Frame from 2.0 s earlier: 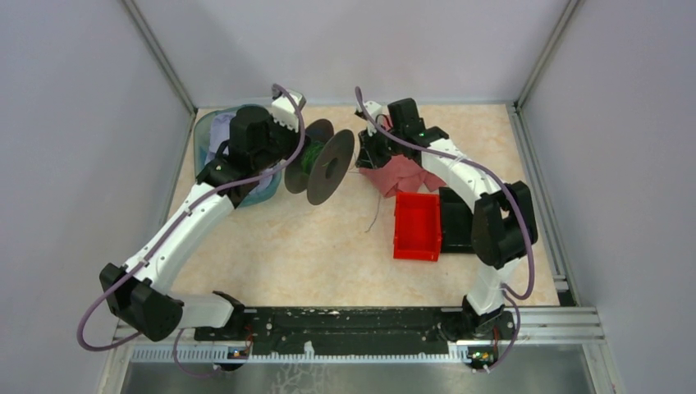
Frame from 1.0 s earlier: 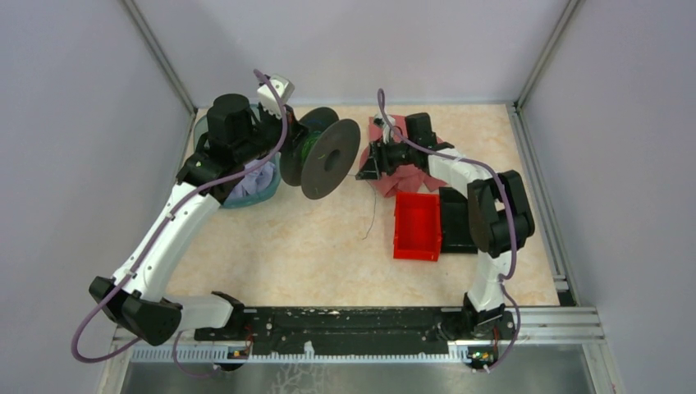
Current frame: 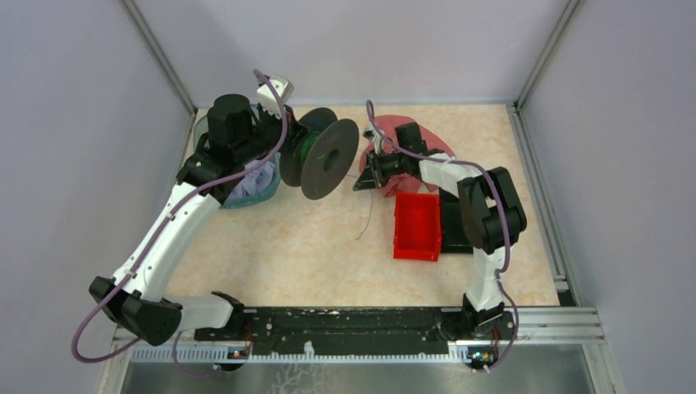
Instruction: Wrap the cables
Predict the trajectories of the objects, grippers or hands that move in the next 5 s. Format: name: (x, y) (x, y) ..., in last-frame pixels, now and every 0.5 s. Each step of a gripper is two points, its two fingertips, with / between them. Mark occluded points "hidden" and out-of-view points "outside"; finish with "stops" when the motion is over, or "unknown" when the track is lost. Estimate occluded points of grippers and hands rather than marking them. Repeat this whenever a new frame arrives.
dark grey cable spool: (319, 153) (300, 139) (290, 142) (292, 146) (304, 155) (318, 163) (324, 168) stops
thin green cable: (368, 194) (360, 207) (344, 218) (334, 207) (333, 186) (333, 171) (323, 164) (323, 164) (324, 170) stops
robot's left gripper: (309, 128)/(309, 128) (286, 118)/(286, 118) (271, 125)/(271, 125) (272, 128)/(272, 128) (290, 137)/(290, 137) (310, 142)/(310, 142) (317, 148)/(317, 148) stops
robot's right gripper: (353, 188)/(353, 188) (350, 211)/(350, 211) (329, 227)/(329, 227) (312, 209)/(312, 209) (310, 169)/(310, 169) (317, 152)/(317, 152) (330, 142)/(330, 142) (340, 135)/(340, 135) (360, 142)/(361, 142) (368, 161)/(370, 160) (368, 167)/(368, 166)

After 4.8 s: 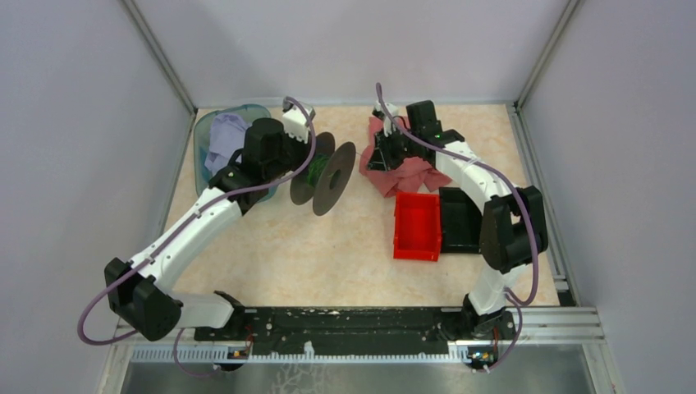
dark grey cable spool: (323, 173) (325, 173) (327, 173) (329, 176) (331, 178) (333, 178) (333, 174) (332, 156) (333, 144) stops
thin green cable: (321, 171) (323, 171) (325, 171) (327, 173) (329, 176) (330, 177) (332, 174) (334, 158) (334, 148) stops
robot's left gripper: (316, 151)/(316, 151) (320, 154)/(320, 154) (321, 150)/(321, 150) (322, 151)/(322, 151) (324, 153)/(324, 153) (325, 153)/(325, 153) (322, 150)/(322, 150) (316, 135)/(316, 135) (315, 126)/(315, 126) stops
robot's right gripper: (367, 167)/(369, 166) (368, 167)/(368, 167) (368, 181)/(370, 179) (367, 179)/(377, 166) (374, 175)/(383, 159) (381, 168)/(381, 168) (370, 175)/(370, 175) (360, 178)/(360, 178) (350, 181)/(350, 180) (345, 192)/(346, 190) (346, 184)/(346, 184)

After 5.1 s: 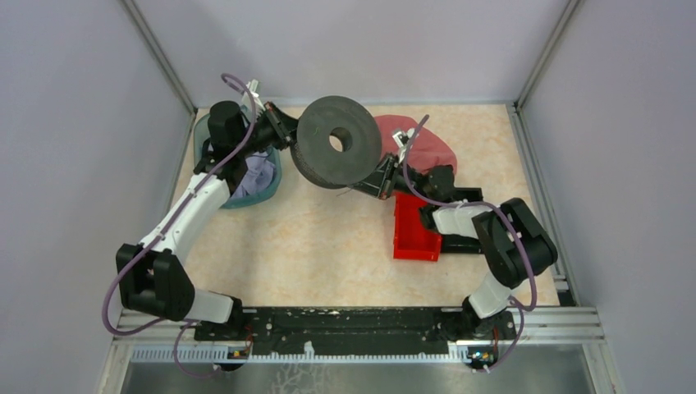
dark grey cable spool: (336, 143) (336, 143) (335, 142) (334, 142) (333, 143) (333, 151) (329, 150) (325, 151) (323, 161) (322, 168) (322, 174)
thin green cable: (336, 146) (336, 144) (335, 143) (334, 143) (333, 143) (333, 151) (329, 150) (325, 151) (323, 161) (322, 168) (322, 174)
robot's left gripper: (317, 128)/(317, 128) (318, 130)/(318, 130) (317, 128)/(317, 128) (316, 128)/(316, 128) (314, 129)/(314, 129) (315, 135)/(315, 135) (310, 135)/(310, 135) (307, 134)/(307, 134) (308, 136)/(308, 136) (311, 142)/(311, 142) (313, 145)/(313, 145)
robot's right gripper: (346, 181)/(346, 181) (347, 169)/(347, 169) (347, 164)/(347, 164) (346, 166)/(346, 165) (353, 163)/(354, 162) (363, 158)/(364, 156) (372, 159)/(373, 158) (377, 159)/(379, 156) (375, 153)/(380, 142) (377, 165)/(381, 151) (375, 155)/(376, 142)

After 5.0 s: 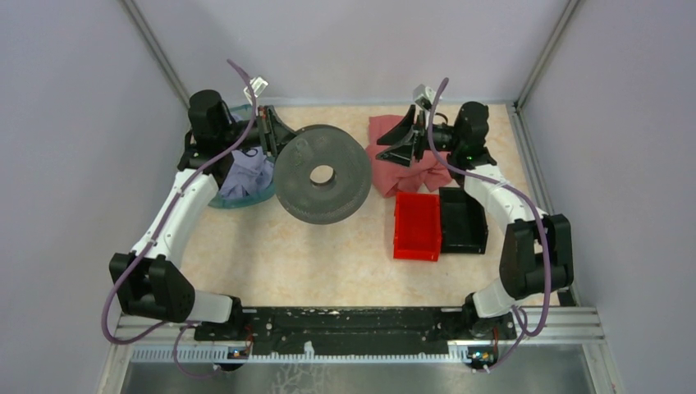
dark grey cable spool: (322, 174) (323, 175) (325, 171) (332, 155) (334, 155) (334, 154) (333, 152) (331, 151) (328, 151) (327, 155) (327, 168)
thin green cable: (322, 174) (323, 175) (325, 171) (332, 155) (334, 155) (334, 154) (333, 152) (331, 151) (328, 151) (327, 155) (327, 168)
robot's left gripper: (313, 145)/(313, 145) (314, 146)/(314, 146) (314, 144)/(314, 144) (318, 133)/(318, 133) (320, 135)/(320, 135) (320, 135)/(320, 135) (319, 135)/(319, 135) (314, 133)/(314, 133) (309, 130)/(309, 130) (307, 135)/(307, 135) (308, 147)/(308, 147)
robot's right gripper: (375, 154)/(376, 142) (368, 160)/(368, 153) (369, 159)/(369, 159) (364, 156)/(364, 156) (360, 154)/(360, 154) (360, 158)/(360, 158) (359, 160)/(359, 159) (365, 157)/(367, 153) (377, 151)/(379, 146) (389, 149)/(396, 143) (393, 161)/(405, 151)

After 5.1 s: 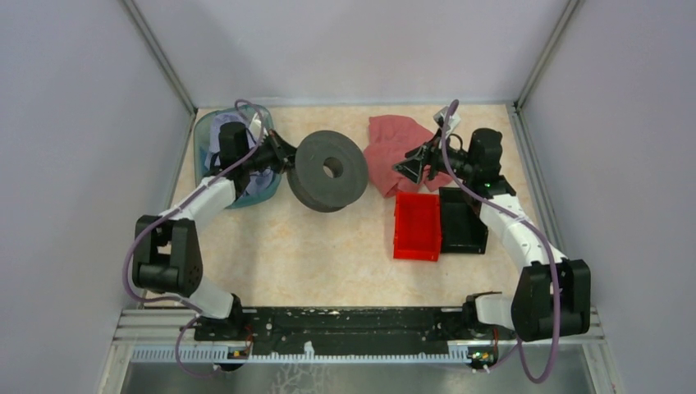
dark grey cable spool: (327, 171) (339, 195) (350, 215) (349, 221) (349, 222) (348, 223) (361, 239) stops
thin green cable: (327, 171) (339, 195) (350, 215) (349, 221) (349, 222) (348, 223) (360, 238) stops
robot's left gripper: (312, 157)/(312, 157) (328, 184)/(328, 184) (339, 199)/(339, 199) (341, 206)/(342, 205) (340, 208)/(343, 205) (334, 209)/(339, 204) (331, 209)/(337, 204) (323, 190)/(334, 187) (310, 189)/(322, 191) (288, 167)/(307, 177) (288, 188)/(306, 199)
robot's right gripper: (394, 165)/(405, 154) (394, 172)/(406, 162) (394, 174)/(406, 164) (394, 177)/(406, 167) (394, 177)/(406, 167) (394, 177)/(406, 167) (394, 178)/(406, 168) (394, 177)/(407, 167) (395, 177)/(408, 167) (407, 172)/(426, 160) (423, 180)/(448, 167)

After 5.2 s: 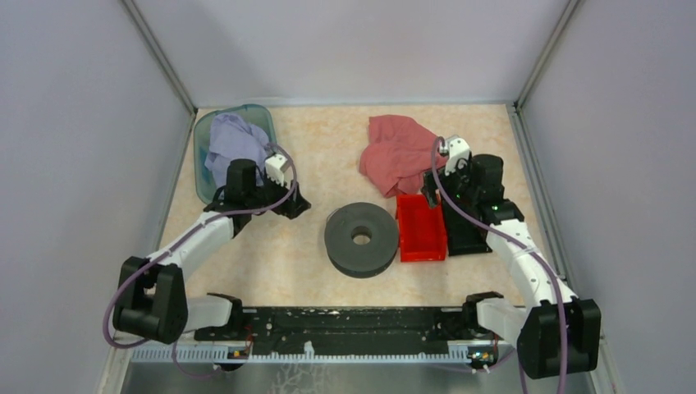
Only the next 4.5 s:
robot's left gripper: (294, 195)/(310, 205) (296, 202)/(312, 211) (309, 213)/(319, 219) (323, 216)/(330, 220) (334, 217)/(336, 217) (342, 212)/(342, 212) (354, 208)/(354, 208) (365, 207)/(365, 207) (364, 206)/(365, 208) (355, 199)/(357, 202)

